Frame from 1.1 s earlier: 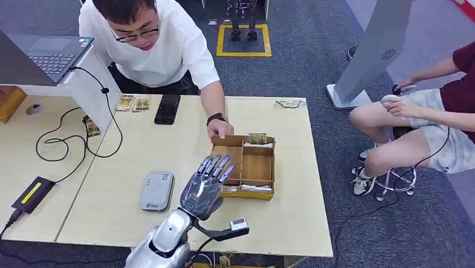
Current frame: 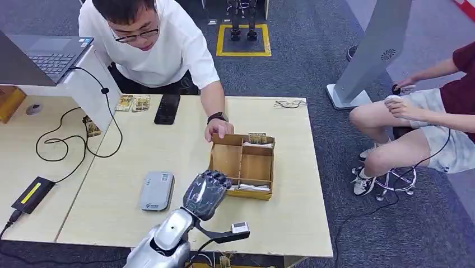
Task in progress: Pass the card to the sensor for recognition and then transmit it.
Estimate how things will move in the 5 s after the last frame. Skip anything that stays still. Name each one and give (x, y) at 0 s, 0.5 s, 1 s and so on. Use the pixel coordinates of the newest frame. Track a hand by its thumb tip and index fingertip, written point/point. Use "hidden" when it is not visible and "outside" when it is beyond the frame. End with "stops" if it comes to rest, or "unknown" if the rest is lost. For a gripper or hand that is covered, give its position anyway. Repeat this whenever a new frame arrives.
small gold card: (229, 187) hidden hidden hidden hidden hidden hidden hidden (140, 104) (137, 104) (127, 103)
white handheld controller: (395, 103) (396, 100) (400, 89) (405, 71) (400, 60) (399, 53) (412, 56) (429, 66) (446, 75) (458, 84) (467, 93)
robot hand: (225, 192)/(231, 184) (225, 192)/(231, 184) (225, 184)/(231, 176) (224, 170)/(230, 162) (223, 144)/(228, 136) (224, 126)/(228, 118) (225, 128)/(229, 112) (226, 137)/(227, 109) (226, 146)/(226, 106) (222, 153)/(216, 108) (216, 153)/(203, 108)
right hand of person in white: (208, 141)/(221, 138) (207, 144)/(220, 138) (206, 138)/(217, 138) (205, 127)/(214, 138) (208, 123)/(218, 133) (210, 120)/(222, 125) (194, 115)/(205, 120) (167, 111)/(176, 117) (141, 107)/(146, 114) (128, 103)/(133, 112) (121, 99)/(123, 108)
left hand of person in maroon: (392, 99)/(387, 105) (393, 97)/(387, 103) (397, 83)/(390, 90) (402, 62)/(395, 68) (398, 51)/(390, 56) (397, 44)/(389, 50) (399, 51)/(393, 56) (399, 66)/(396, 72) (398, 81)/(398, 87) (397, 87)/(399, 93) (396, 87)/(399, 93)
right hand of person in maroon: (396, 87)/(398, 93) (396, 87)/(398, 93) (396, 88)/(398, 94) (396, 88)/(398, 94) (396, 88)/(399, 94) (398, 87)/(400, 93) (409, 84)/(409, 90) (428, 79)/(423, 87) (446, 74)/(437, 83) (457, 80)/(445, 88) (465, 90)/(454, 95)

